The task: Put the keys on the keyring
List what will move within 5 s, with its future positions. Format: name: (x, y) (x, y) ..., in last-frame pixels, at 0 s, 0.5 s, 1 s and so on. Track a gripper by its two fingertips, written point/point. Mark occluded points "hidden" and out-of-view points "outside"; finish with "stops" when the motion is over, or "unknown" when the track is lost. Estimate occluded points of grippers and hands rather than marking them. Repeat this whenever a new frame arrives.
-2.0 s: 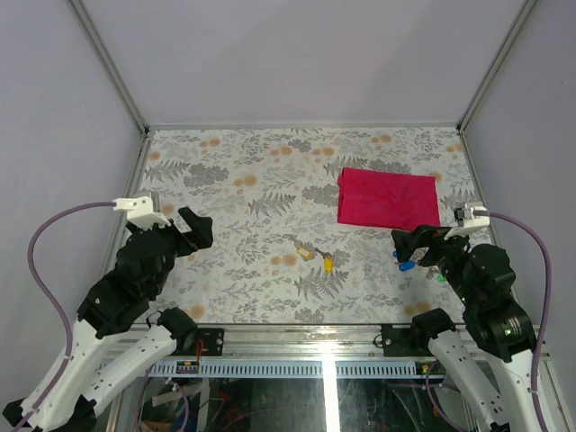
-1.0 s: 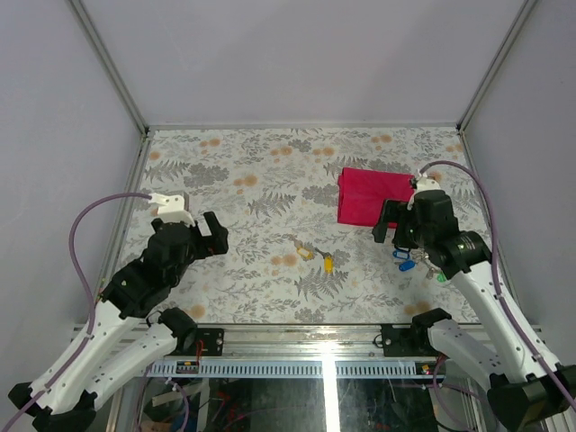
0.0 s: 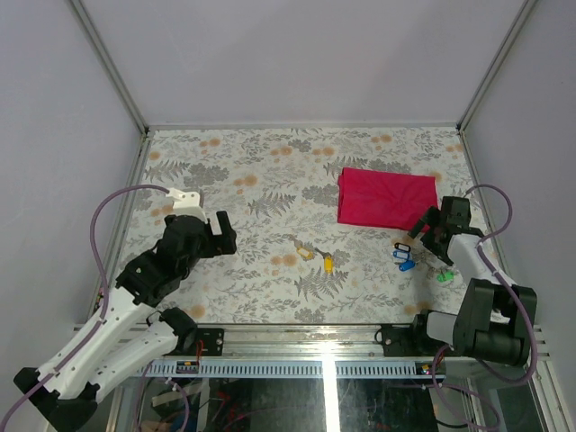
keyring with blue and green tagged keys: (425, 261) (425, 261) (419, 261) (399, 257) (371, 248) (357, 244) stops
robot's right gripper: (414, 237)/(439, 255) (413, 239)/(436, 258) (397, 239)/(419, 257) (367, 237)/(390, 252) (321, 232)/(347, 240) (330, 224)/(359, 223) (361, 245)/(388, 245) (357, 250)/(385, 250) (351, 257)/(377, 258) (352, 255)/(379, 256) (352, 253)/(380, 254)

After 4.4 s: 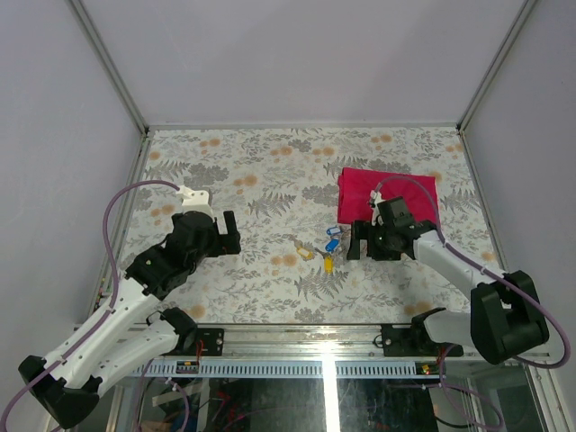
robot's right gripper: (348, 257)/(375, 258) (353, 252)/(380, 253) (351, 251)/(378, 253) (350, 245)/(377, 246) (341, 250)/(366, 250) (333, 263)/(359, 262) (351, 260)/(364, 260) (353, 258)/(361, 259) (353, 257)/(359, 258) (354, 259)/(358, 259) (357, 261)/(360, 261)

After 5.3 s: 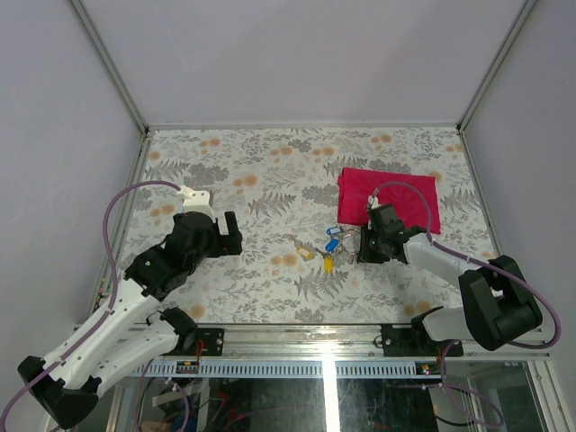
keyring with blue and green tagged keys: (354, 244) (354, 244) (353, 244) (353, 244) (359, 250) (363, 253) (362, 243) (361, 233) (356, 234) (356, 237) (350, 236)
robot's left gripper: (208, 236)/(241, 235) (208, 236)/(241, 235) (208, 236)/(241, 235) (208, 236)/(241, 235) (212, 226)/(245, 226) (267, 215)/(296, 229) (284, 204)/(312, 226) (292, 199)/(317, 231) (306, 203)/(326, 239) (315, 211)/(330, 252) (323, 212)/(336, 252)
robot's right gripper: (359, 259)/(363, 260) (359, 260)/(362, 260) (356, 260)/(360, 260) (357, 260)/(357, 260) (365, 264)/(365, 264) (374, 244)/(374, 244) (379, 232)/(379, 232) (374, 227)/(374, 227) (370, 228)/(370, 228) (368, 225)/(368, 225) (363, 227)/(363, 227)

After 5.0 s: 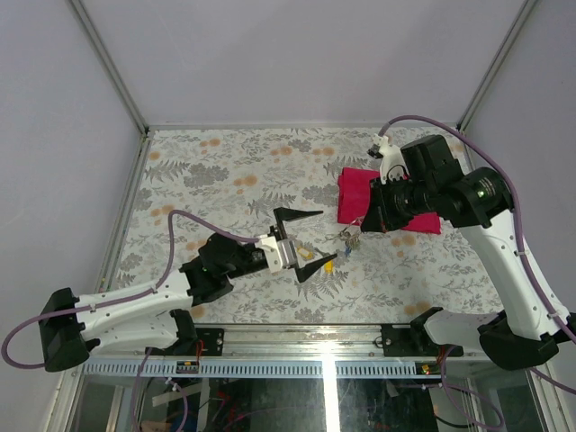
keyring with blue and green tagged keys: (350, 236) (347, 238) (347, 240) (347, 242) (348, 243) (349, 243) (350, 243) (348, 241) (338, 239) (336, 235) hidden
robot's left gripper: (324, 212)/(337, 252) (339, 206)/(352, 240) (352, 208)/(359, 235) (357, 215)/(360, 235) (363, 222)/(364, 234) (363, 228)/(363, 229) (356, 223)/(357, 225) (349, 221)/(350, 223) (344, 222)/(345, 224) (344, 216)/(345, 218) (343, 216)/(344, 218)
robot's right gripper: (362, 227)/(362, 227) (361, 231)/(361, 231) (362, 236)/(362, 236) (363, 237)/(363, 237) (363, 241)/(363, 241) (363, 239)/(363, 239) (360, 227)/(371, 221) (368, 216)/(385, 207) (366, 211)/(381, 204) (350, 217)/(361, 212) (346, 218)/(353, 214)

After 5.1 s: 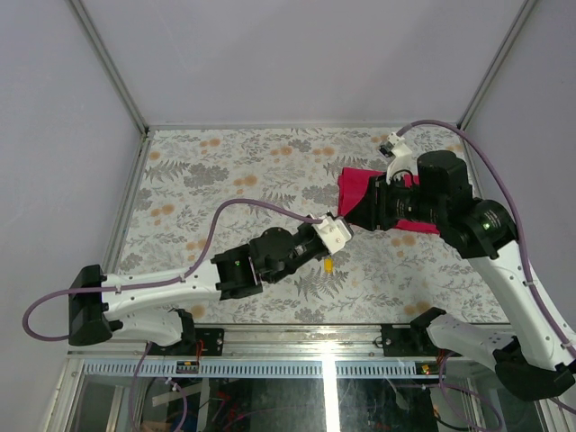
robot's left gripper: (343, 216)/(344, 218) (342, 214)/(343, 216) (335, 206)/(341, 215) (334, 211)/(341, 224) (339, 215)/(342, 220) stops
robot's right gripper: (345, 217)/(351, 214) (345, 215)/(345, 215) (344, 212)/(344, 212) (345, 215)/(345, 215) (344, 217)/(344, 217) (344, 217)/(344, 217) (351, 213)/(361, 206) (344, 212)/(352, 207) (342, 214)/(348, 210) (345, 217)/(346, 216) (346, 217)/(346, 217)

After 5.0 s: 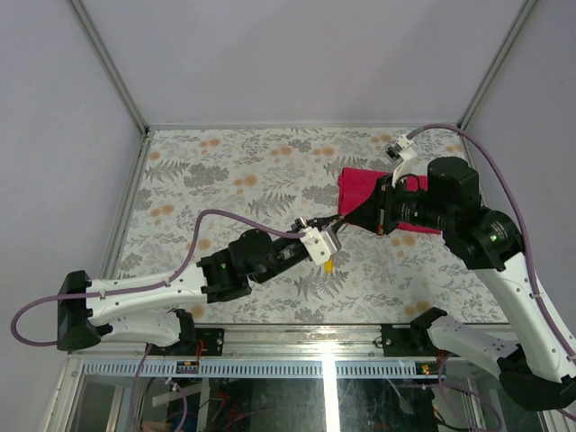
keyring with blue and green tagged keys: (337, 232) (337, 232) (339, 232) (340, 232) (340, 230) (320, 232) (283, 215) (273, 224) (268, 227) stops
robot's left gripper: (342, 214)/(344, 217) (341, 213)/(344, 218) (342, 214)/(345, 220) (343, 216)/(344, 217) (341, 214)/(342, 215) (323, 215)/(324, 216) (284, 197)/(286, 198) (268, 203)/(269, 203) stops
robot's right gripper: (346, 217)/(346, 217) (347, 216)/(347, 216) (348, 216)/(348, 216) (348, 216)/(348, 216) (353, 214)/(364, 208) (368, 225)/(382, 221) (353, 246)/(366, 245) (333, 261)/(344, 261) (327, 257)/(335, 258) (328, 255)/(333, 257) (329, 254)/(332, 255)

